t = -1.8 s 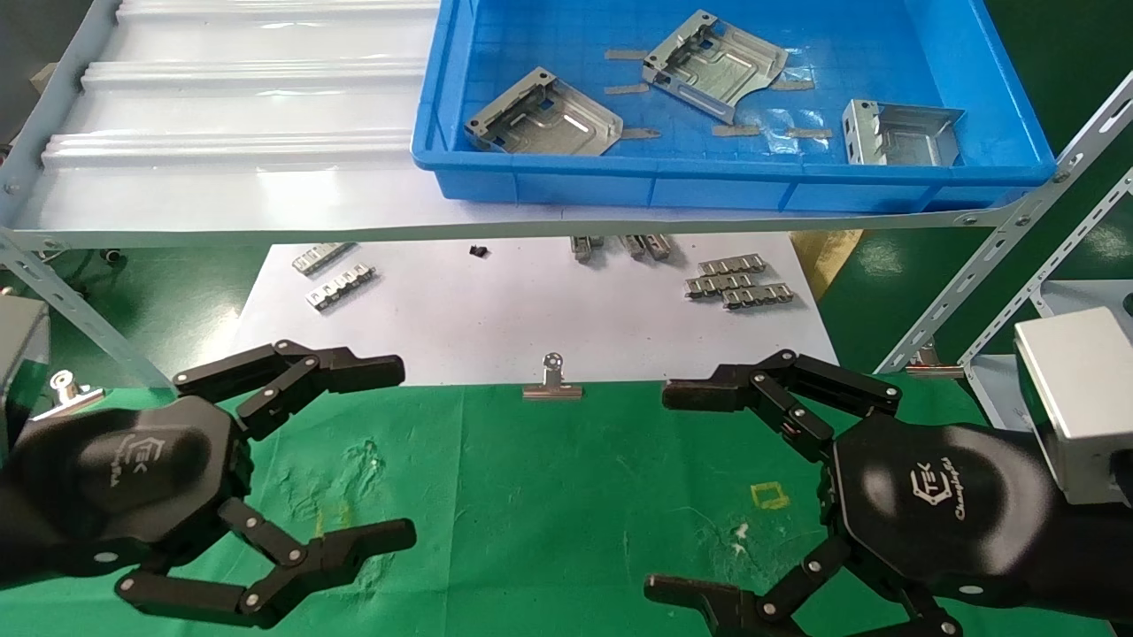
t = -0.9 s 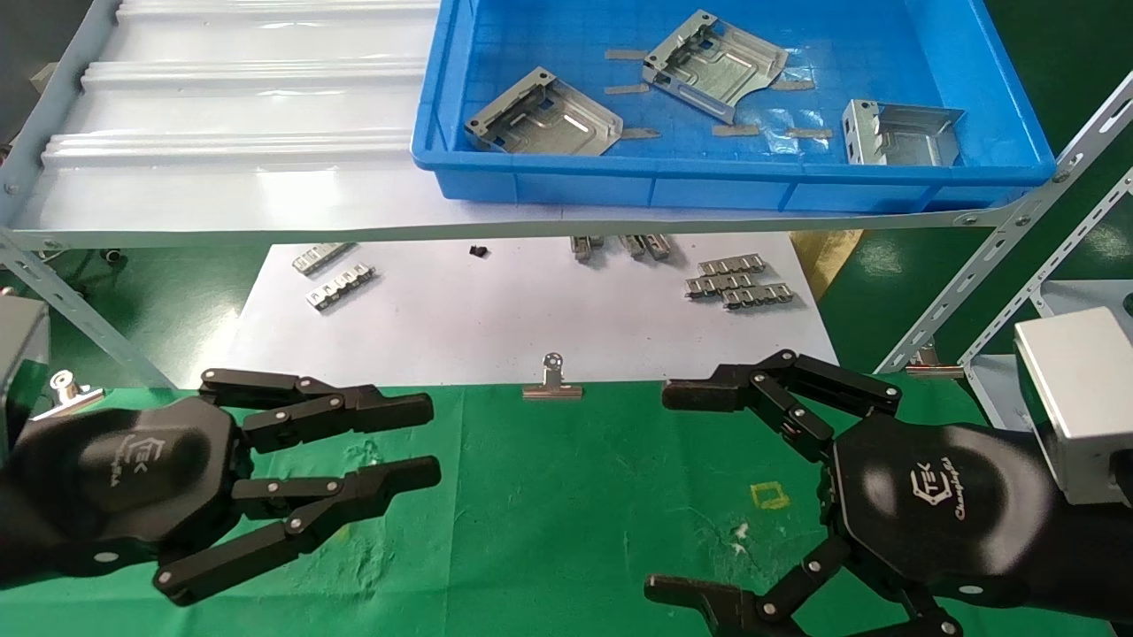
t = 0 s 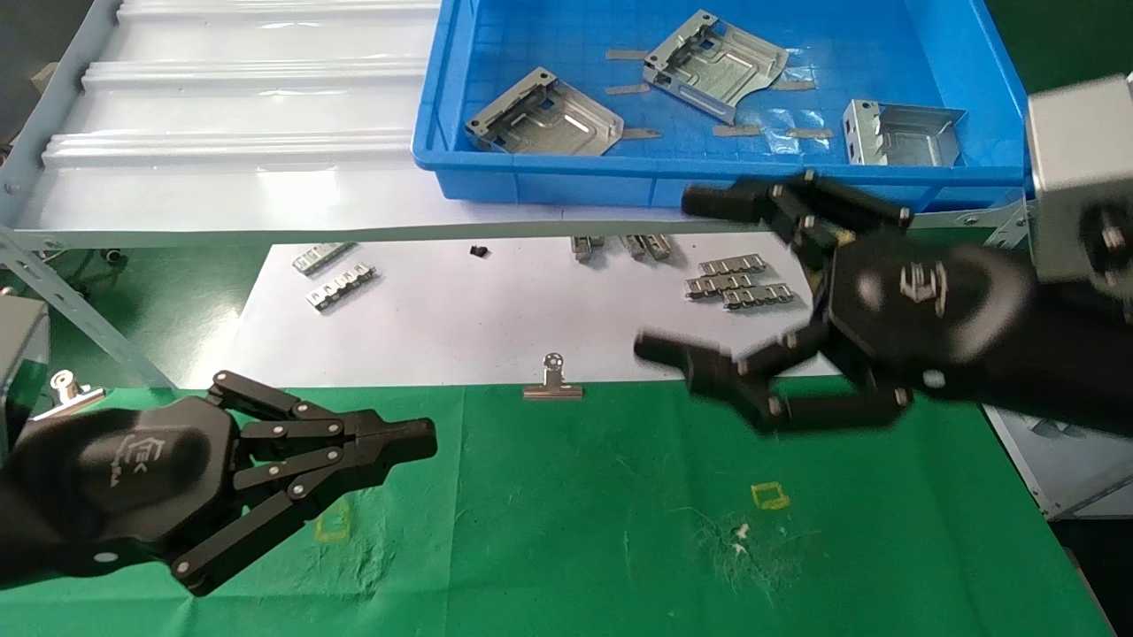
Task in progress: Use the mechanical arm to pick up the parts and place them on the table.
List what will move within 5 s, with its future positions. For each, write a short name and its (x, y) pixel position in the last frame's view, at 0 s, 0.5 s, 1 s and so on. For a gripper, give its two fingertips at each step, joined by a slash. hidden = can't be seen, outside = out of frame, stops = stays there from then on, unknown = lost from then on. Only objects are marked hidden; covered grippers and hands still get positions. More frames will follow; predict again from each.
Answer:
grey metal bracket: (713, 65) (713, 65) (713, 65) (712, 68) (712, 69) (720, 67) (734, 64) (751, 48) hidden (683, 74) (768, 188)
left gripper: (434, 432)/(436, 446) (434, 432)/(436, 446) (434, 424)/(438, 450) (429, 405)/(438, 474) (415, 382)/(427, 511) (405, 372)/(417, 528) (402, 370)/(414, 533) stops
right gripper: (683, 202)/(635, 345) (694, 0)/(674, 4) (710, 10)/(680, 53) (720, 27)/(668, 82) (720, 44)/(655, 98) (713, 54)/(661, 97) (702, 63)/(675, 86) (698, 62)/(690, 69) (707, 11)/(703, 12) (632, 131)/(628, 143) (733, 242)/(729, 255)

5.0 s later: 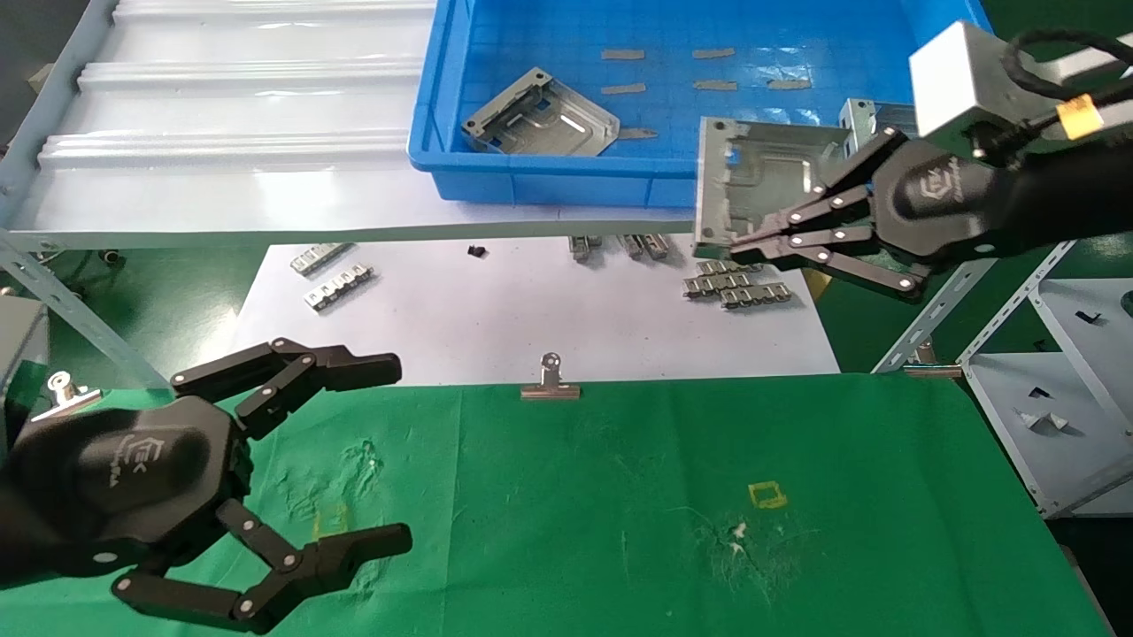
grey metal bracket: (768, 188) (811, 175) (854, 163) (886, 119) (870, 64) (822, 107) (793, 215) (764, 323) (760, 393) (773, 438) (782, 444)
right gripper: (733, 242)/(729, 255) (783, 233)/(780, 245) (834, 223)/(830, 234) (862, 182)/(858, 192) (835, 129)/(832, 138) (794, 172)/(790, 181) (778, 278)/(775, 287) (762, 384)/(759, 393) (760, 449)/(757, 457) (768, 486)/(764, 494) (771, 484)/(767, 493)

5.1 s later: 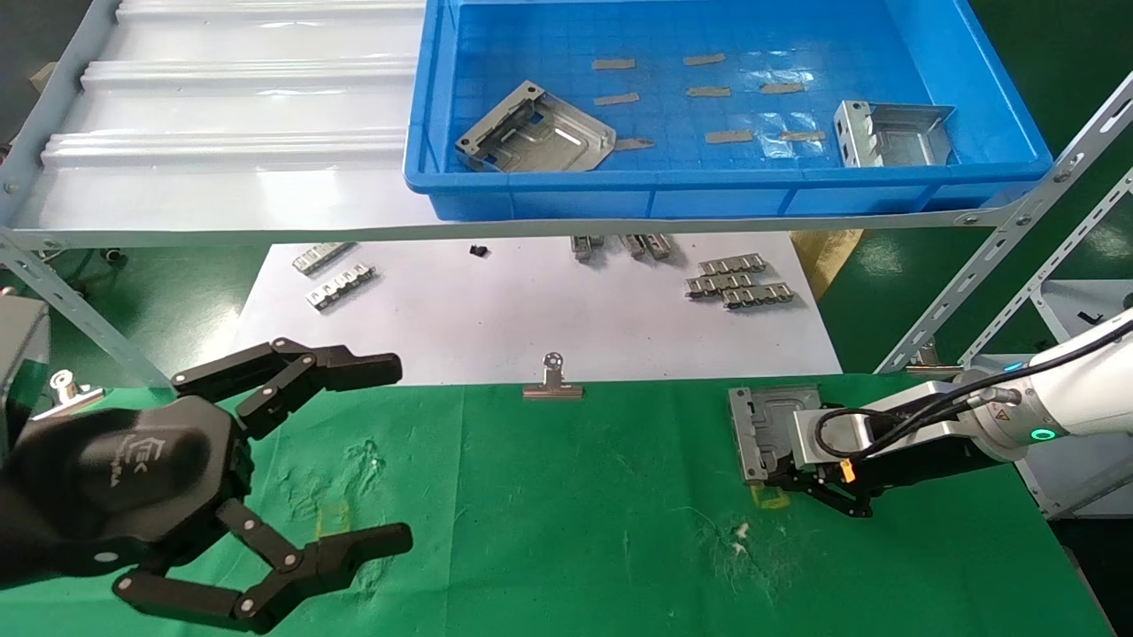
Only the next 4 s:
grey metal bracket: (782, 434) (782, 450) (784, 466) stops
right gripper: (770, 472)/(767, 481) (773, 492)/(770, 500) (778, 505)/(774, 514) (766, 420)/(770, 461) (730, 391)/(730, 457) (690, 381)/(681, 468) (649, 372)/(633, 479) (643, 375)/(625, 509) (646, 381)/(626, 543)

